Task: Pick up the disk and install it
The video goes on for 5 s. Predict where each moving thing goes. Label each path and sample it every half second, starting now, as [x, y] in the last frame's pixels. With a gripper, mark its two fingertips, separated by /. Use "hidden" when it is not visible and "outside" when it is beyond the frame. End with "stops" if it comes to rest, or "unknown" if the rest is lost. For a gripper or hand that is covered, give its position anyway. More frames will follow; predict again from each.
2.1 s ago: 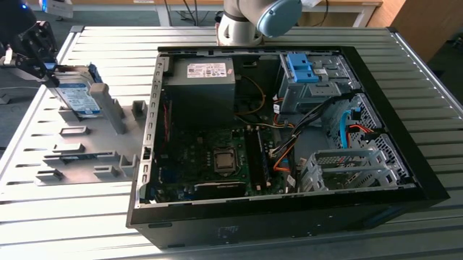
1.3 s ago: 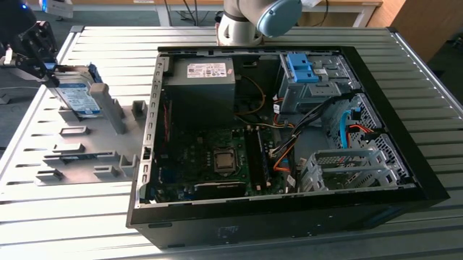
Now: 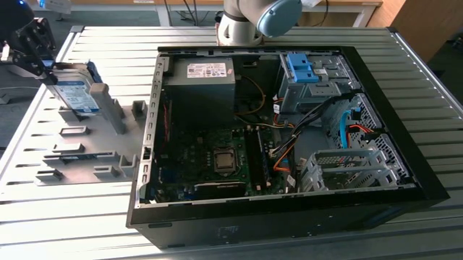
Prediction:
hard disk in blue caddy: [80, 89] [80, 88] [79, 87] [79, 86] [78, 85] [77, 83] [75, 80] [73, 77] [71, 75] stops
black robot gripper: [52, 82]/[56, 72] [51, 81]/[55, 71] [50, 81]/[54, 70] [49, 80]/[53, 70] [48, 79]/[52, 69] [46, 76]/[50, 66] [44, 73]/[48, 63] [41, 70]/[45, 60] [39, 67]/[42, 57] stops

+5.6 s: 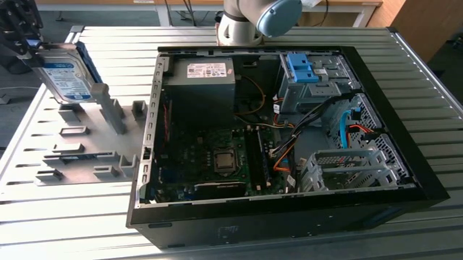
hard disk in blue caddy: [69, 73] [68, 70] [66, 68] [65, 66] [63, 63] [61, 61] [59, 58] [58, 55] [56, 53] [55, 51] [54, 48]
black robot gripper: [37, 65]/[41, 55] [34, 61]/[38, 51] [32, 58]/[36, 48] [30, 56]/[34, 46] [28, 54]/[32, 44] [26, 51]/[29, 40] [23, 47]/[27, 37] [21, 44]/[25, 34] [19, 42]/[23, 32] [17, 39]/[20, 29] [14, 36]/[18, 26]

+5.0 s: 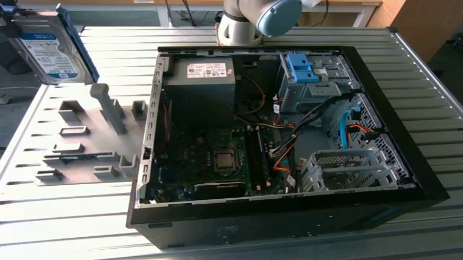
hard disk in blue caddy: [54, 48] [52, 46] [51, 43] [49, 40] [47, 36] [46, 33] [44, 30] [42, 26] [40, 23] stops
black robot gripper: [14, 36]/[18, 26] [13, 34]/[17, 23] [11, 30]/[14, 20] [8, 27]/[12, 17] [5, 23]/[8, 13] [2, 19]/[6, 9] [1, 16]/[3, 6] outside outside outside outside

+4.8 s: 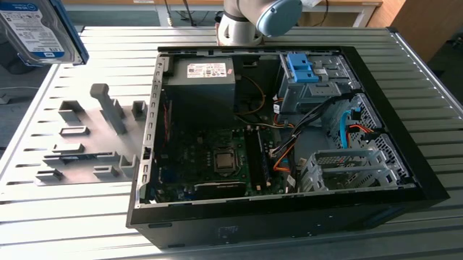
hard disk in blue caddy: [39, 22] [39, 20] [38, 19] [38, 18] [37, 17] [36, 16] [36, 15] [35, 13] [34, 12] [33, 10] [32, 8]

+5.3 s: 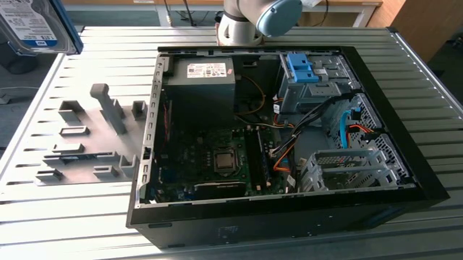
hard disk in blue caddy: [32, 7] [30, 4] [29, 2] [28, 1] [28, 0] [27, 0] [25, 0] [24, 0] [22, 0] stops

